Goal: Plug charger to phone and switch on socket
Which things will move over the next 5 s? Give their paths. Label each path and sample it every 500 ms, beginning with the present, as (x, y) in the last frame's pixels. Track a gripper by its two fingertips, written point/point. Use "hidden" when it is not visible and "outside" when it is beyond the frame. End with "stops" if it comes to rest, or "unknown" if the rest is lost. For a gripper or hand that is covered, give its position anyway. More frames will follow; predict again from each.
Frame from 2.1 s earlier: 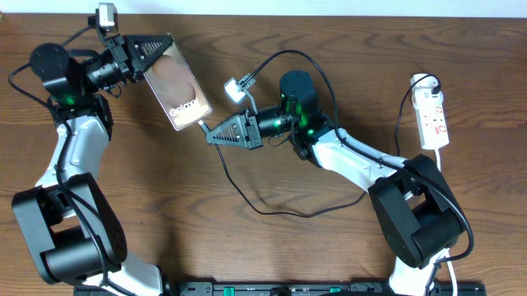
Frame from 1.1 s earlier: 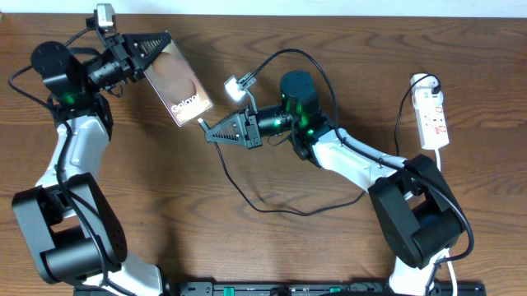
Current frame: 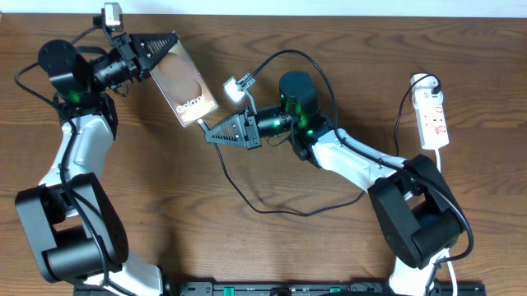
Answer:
robot's right gripper: (208, 136)/(208, 136) (209, 134)/(209, 134) (209, 134)/(209, 134) (209, 134)/(209, 134) (209, 134)/(209, 134) (208, 135)/(208, 135) (208, 135)/(208, 135) (211, 132)/(211, 132) (208, 130)/(208, 130) (206, 127)/(206, 127) (205, 122)/(209, 116)

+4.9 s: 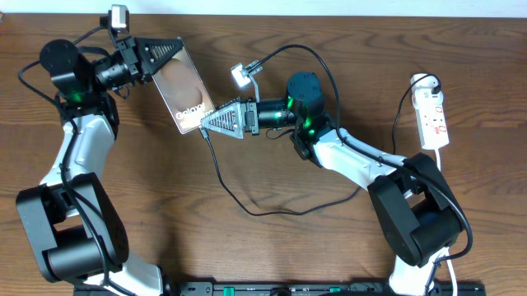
Galaxy smartphone: (182, 86) (156, 87) (161, 89) (166, 103) (173, 127) (179, 152) (184, 177) (180, 181) (178, 186) (183, 186) (187, 185)
black charger cable: (338, 203) (324, 197) (325, 197) (326, 203) (333, 215) (342, 225) (350, 236) (350, 237) (349, 239) stops
robot's left gripper: (180, 44)/(180, 44) (151, 44)/(151, 44) (155, 45)/(155, 45) (161, 60)/(161, 60) (175, 100)/(175, 99) (177, 139)/(177, 138) (171, 154)/(175, 148) (168, 160)/(179, 142) (162, 168)/(177, 147) (162, 172)/(178, 152) (162, 172)/(178, 152)
robot's right gripper: (204, 123)/(209, 117) (225, 105)/(235, 109) (250, 141)/(277, 150) (283, 119)/(322, 120) (288, 123)/(327, 124) (284, 125)/(324, 126) stops

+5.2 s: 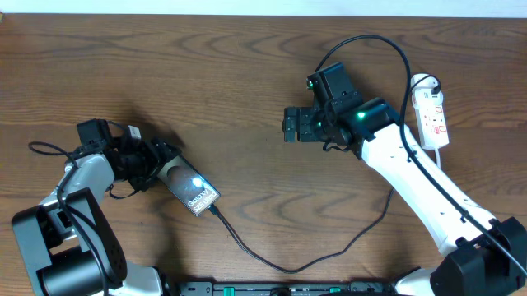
robot's left gripper: (162, 172)/(178, 152) (156, 180)/(174, 159) (152, 184)/(172, 163) (151, 184)/(171, 164) (150, 186)/(171, 165) (150, 188)/(169, 166) (148, 190)/(168, 168) (146, 189)/(167, 167) (125, 149)/(150, 131) (161, 125)/(188, 125) (161, 125)/(189, 125)
robot's right gripper: (284, 126)/(324, 126) (284, 126)/(324, 126) (284, 126)/(324, 126) (284, 126)/(324, 126) (284, 126)/(324, 126) (284, 126)/(324, 126) (284, 125)/(324, 126) (284, 126)/(324, 126) (284, 126)/(324, 126) (279, 126)/(318, 124) (415, 58)/(456, 68)

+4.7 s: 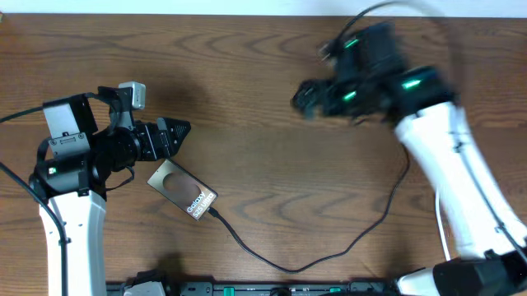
robot's right gripper: (301, 95)/(340, 95) (464, 68)/(507, 80) (443, 98)/(477, 106) (425, 97)/(455, 104) (416, 96)/(446, 101) (411, 100)/(440, 106) (408, 100)/(438, 106) (406, 103)/(436, 111) (404, 106)/(432, 115) (456, 99)/(497, 115) (456, 71)/(494, 91)

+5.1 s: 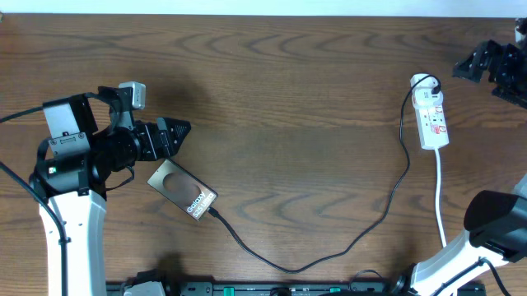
robot's left gripper: (161, 125)/(189, 125) (161, 125)/(189, 125) (159, 130)/(191, 132) (150, 124)/(191, 133) (145, 147)/(185, 155) (142, 167)/(179, 169) (134, 170)/(171, 167) stops
robot's right gripper: (456, 70)/(493, 90) (455, 70)/(492, 90) (455, 70)/(492, 90) (455, 70)/(491, 90) (455, 70)/(491, 90) (455, 70)/(491, 90) (455, 70)/(491, 90) (455, 70)/(491, 90) (455, 70)/(491, 90) (458, 68)/(496, 87) (465, 52)/(513, 65)

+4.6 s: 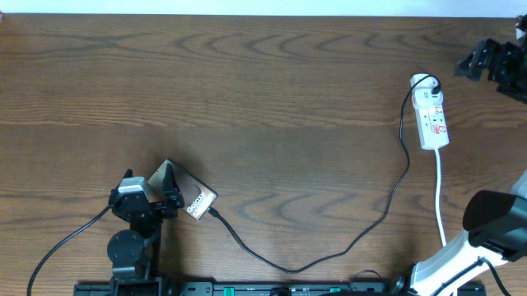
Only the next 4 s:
robot's right gripper: (457, 70)/(498, 89) (459, 44)/(509, 53) (377, 81)/(424, 68) (366, 157)/(409, 147) (379, 170)/(424, 166) stops

